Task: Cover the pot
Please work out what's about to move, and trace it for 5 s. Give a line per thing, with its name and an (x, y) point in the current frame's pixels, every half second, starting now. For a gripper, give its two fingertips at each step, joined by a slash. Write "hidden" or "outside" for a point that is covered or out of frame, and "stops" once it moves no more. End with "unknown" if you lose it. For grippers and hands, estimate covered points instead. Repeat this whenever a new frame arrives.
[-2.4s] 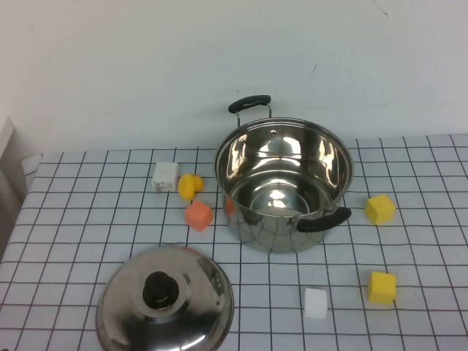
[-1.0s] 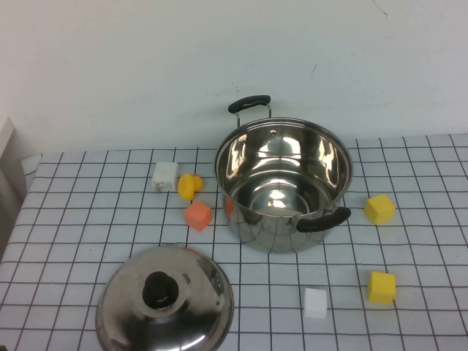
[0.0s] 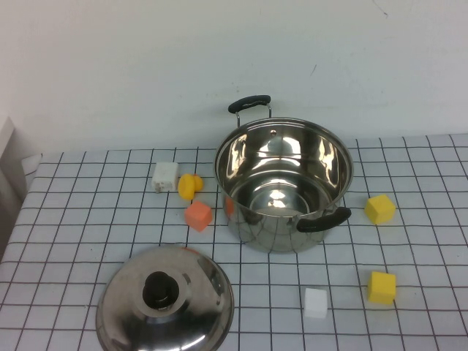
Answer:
steel lid with black knob: (165, 304) (165, 304) (165, 304) (165, 304) (165, 304) (160, 300) (141, 265) (168, 178) (245, 146) (272, 148) (275, 154)
robot's left gripper: outside outside (74, 184)/(74, 184) (137, 222)/(179, 234) (143, 281)/(181, 288) (146, 279)/(171, 283) (110, 236)/(133, 236) (142, 134)/(166, 135) (242, 102)/(264, 107) (282, 116)/(302, 122) (294, 127)/(313, 134)

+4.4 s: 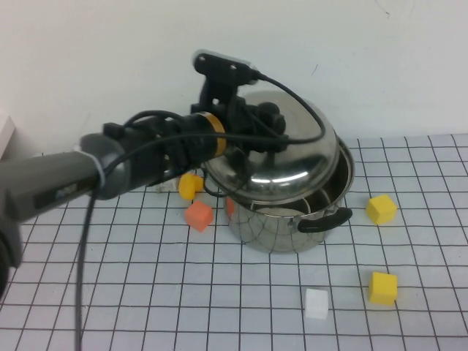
steel lid with black knob: (271, 146) (274, 153) (277, 159) (279, 165) (286, 168) (293, 167) stops
steel pot with black handles: (284, 181) (284, 181) (285, 181) (286, 181) (289, 184) (291, 186) (292, 184) stops
robot's left gripper: (270, 108)/(290, 113) (294, 127)/(314, 134) (292, 127)/(312, 135) (281, 131)/(301, 136) (294, 131)/(313, 138) (298, 126)/(318, 132) (296, 131)/(315, 135) (295, 129)/(321, 135) (270, 78)/(298, 86) outside outside

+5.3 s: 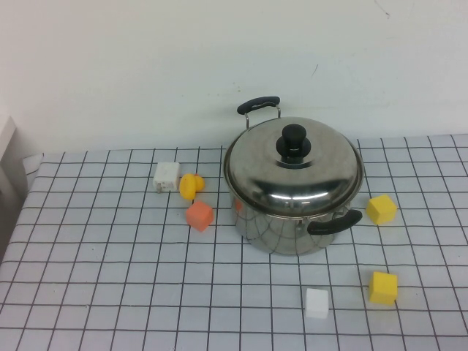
robot's left gripper: outside (7, 269)/(7, 269) (7, 325)/(7, 325) outside outside outside outside stops

